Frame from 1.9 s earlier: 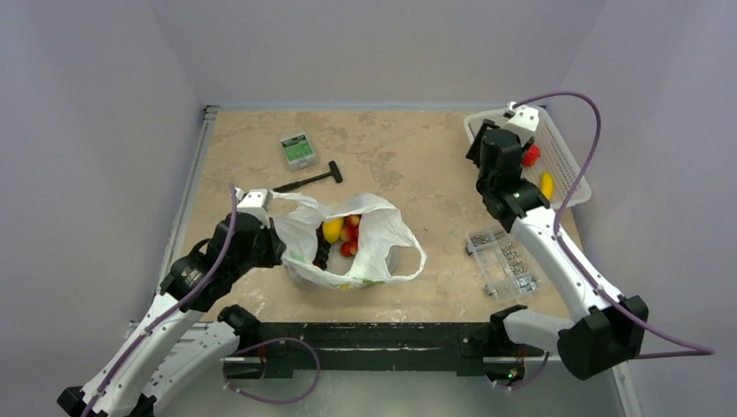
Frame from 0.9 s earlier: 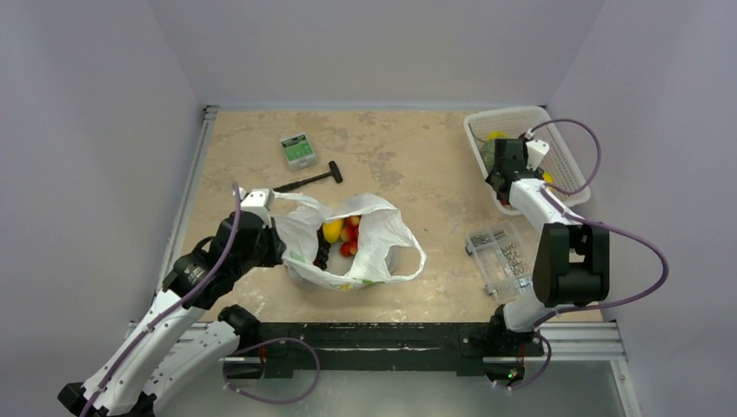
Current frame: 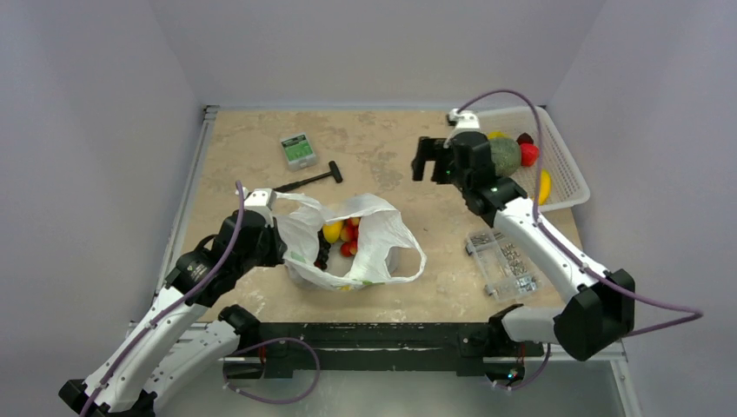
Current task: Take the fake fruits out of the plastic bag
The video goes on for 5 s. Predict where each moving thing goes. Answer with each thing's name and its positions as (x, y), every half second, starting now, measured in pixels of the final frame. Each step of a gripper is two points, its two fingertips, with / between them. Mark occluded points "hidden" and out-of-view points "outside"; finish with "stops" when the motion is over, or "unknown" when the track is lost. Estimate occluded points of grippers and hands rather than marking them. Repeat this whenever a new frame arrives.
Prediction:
red-yellow lychee bunch: (350, 235) (350, 235) (350, 235) (350, 236) (350, 237) (347, 240) (336, 250) (338, 242) (348, 207) (390, 164) (514, 150)
robot's right gripper: (413, 164)/(446, 163) (331, 232)/(338, 225) (338, 242)/(344, 236) (347, 225)/(358, 217) (346, 222)/(356, 214) (341, 226)/(348, 219) (328, 240)/(334, 232) (336, 235)/(342, 226) (341, 190)/(350, 182) (392, 136)/(403, 133) (514, 120)/(525, 127)

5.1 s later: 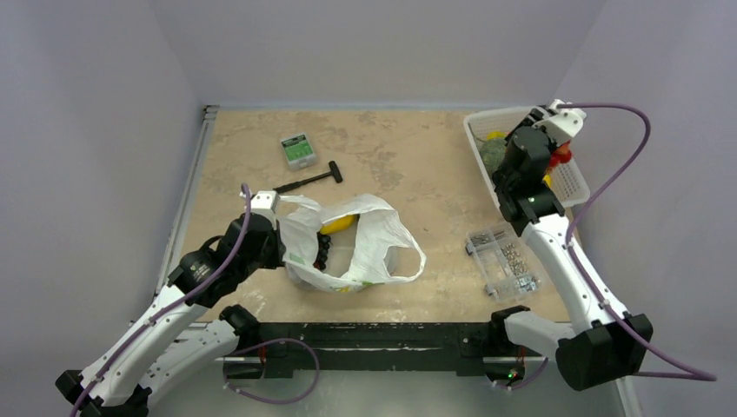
red-yellow lychee bunch: (553, 152) hidden (525, 176) stops
robot's right gripper: (532, 123)/(542, 131) (537, 149)/(545, 156) (529, 155)/(544, 167) (485, 128)/(514, 141) (366, 177)/(394, 168) (332, 222)/(343, 209) (333, 252)/(342, 244) (344, 251)/(362, 238) (319, 240)/(344, 219) (313, 231)/(329, 216) (324, 225)/(327, 222)

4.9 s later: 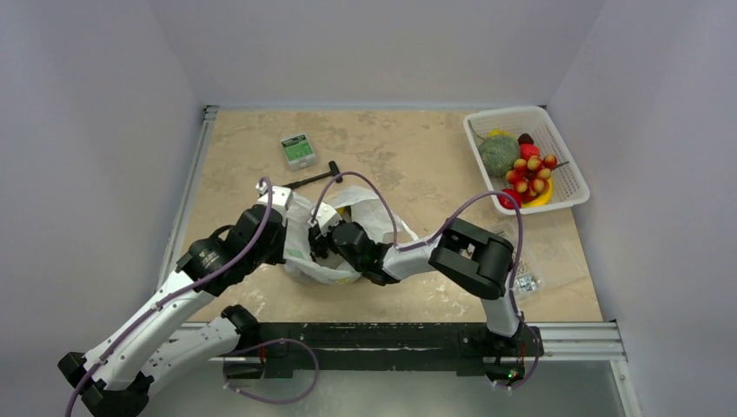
white plastic bag: (343, 237) (343, 236) (343, 236) (336, 235) (334, 249) (326, 254) (325, 259) (326, 261) (327, 259) stops
dark red fruit: hidden hidden hidden hidden (307, 267) (314, 275) (323, 274) (328, 274) hidden (327, 252) (328, 262)
black grape bunch: (318, 242) (317, 242) (318, 244) (326, 239) (309, 247) (300, 255) (311, 252) (316, 253) (312, 250) stops
yellow mango: (340, 214) (332, 219) (333, 219) (329, 219) (342, 214) (334, 225) hidden hidden (321, 223) hidden (328, 230)
light green fruit: hidden hidden hidden hidden (328, 270) (301, 246) hidden hidden hidden hidden hidden
robot's left gripper: (282, 244)/(282, 244) (281, 244)/(281, 244) (284, 244)/(284, 244) (317, 219)/(317, 219) (276, 256)/(276, 256) (259, 278)/(259, 278) (256, 288)/(256, 288) (279, 291)/(279, 291) (284, 292)/(284, 292) stops
robot's right gripper: (323, 227)/(328, 223) (328, 228)/(328, 228) (307, 260)/(316, 248) (296, 259)/(313, 241) (294, 255)/(315, 235) (289, 263)/(310, 243) (312, 264)/(337, 245) (309, 269)/(330, 249) (306, 262)/(322, 247) (295, 242)/(310, 230) (306, 261)/(321, 248)

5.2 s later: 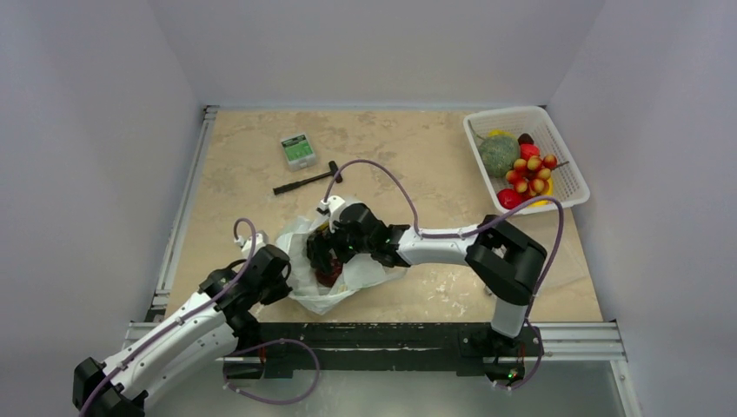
dark red fruit: (328, 272) (327, 273) (325, 274) hidden (319, 241) (373, 170) hidden hidden hidden (504, 174) hidden
robot's right gripper: (311, 265)/(332, 246) (313, 272)/(330, 247) (318, 284)/(330, 257) (316, 270)/(327, 247) (309, 248)/(323, 228) (343, 173)/(361, 167) (475, 128)/(494, 141) (527, 144)/(545, 160) (526, 150)/(544, 165) (514, 141)/(541, 160) (411, 139)/(442, 142)

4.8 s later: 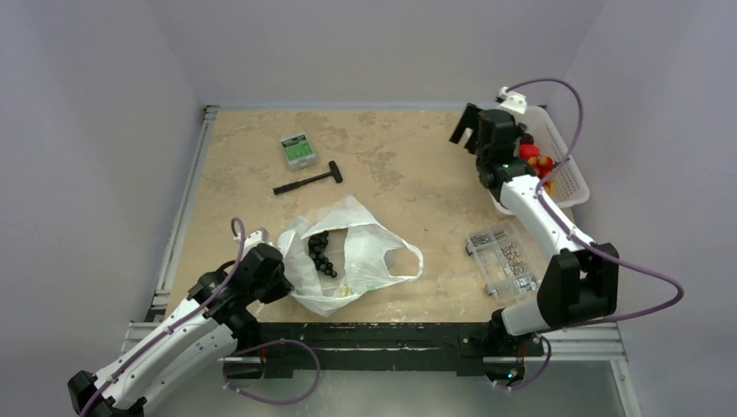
black grape bunch: (320, 253) (320, 253) (320, 253) (320, 253) (322, 255) (326, 256) (332, 254) (333, 244) (335, 239) (332, 233) (342, 189)
robot's left gripper: (292, 287)/(292, 287) (292, 287)/(292, 287) (292, 287)/(292, 287) (292, 286)/(292, 286) (292, 286)/(292, 286) (292, 285)/(292, 285) (289, 284)/(289, 284) (284, 283)/(284, 283) (275, 278)/(275, 278) stops
robot's right gripper: (462, 129)/(493, 141) (342, 217)/(363, 201) (315, 269)/(325, 262) (311, 246)/(325, 244) (313, 255)/(327, 254) (318, 251)/(318, 251) (327, 256)/(328, 256) (324, 236)/(324, 236) (338, 237)/(338, 237) (331, 227)/(331, 227) (338, 202)/(339, 202)

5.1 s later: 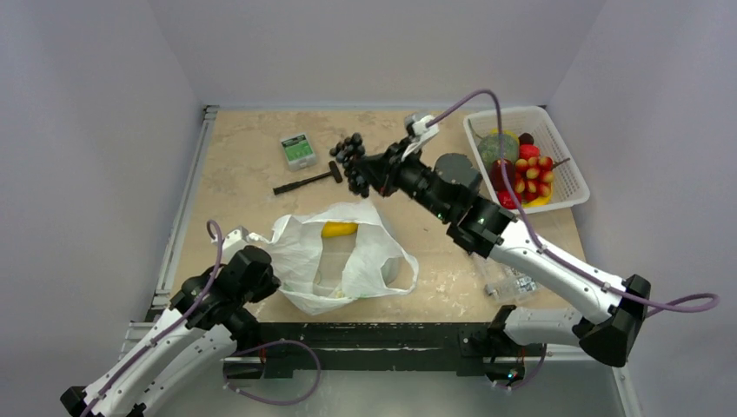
black grape bunch: (351, 164) (445, 124) (498, 120) (499, 125) stops
robot's right gripper: (358, 160)/(358, 159) (453, 112)/(453, 112) (511, 104)/(511, 104) (514, 115)/(517, 117) (505, 113)/(527, 125) (387, 151)/(413, 150) (330, 246)/(344, 224) (346, 271)/(350, 263) (379, 283)/(384, 279) (339, 259)/(352, 249) (324, 259)/(345, 243)

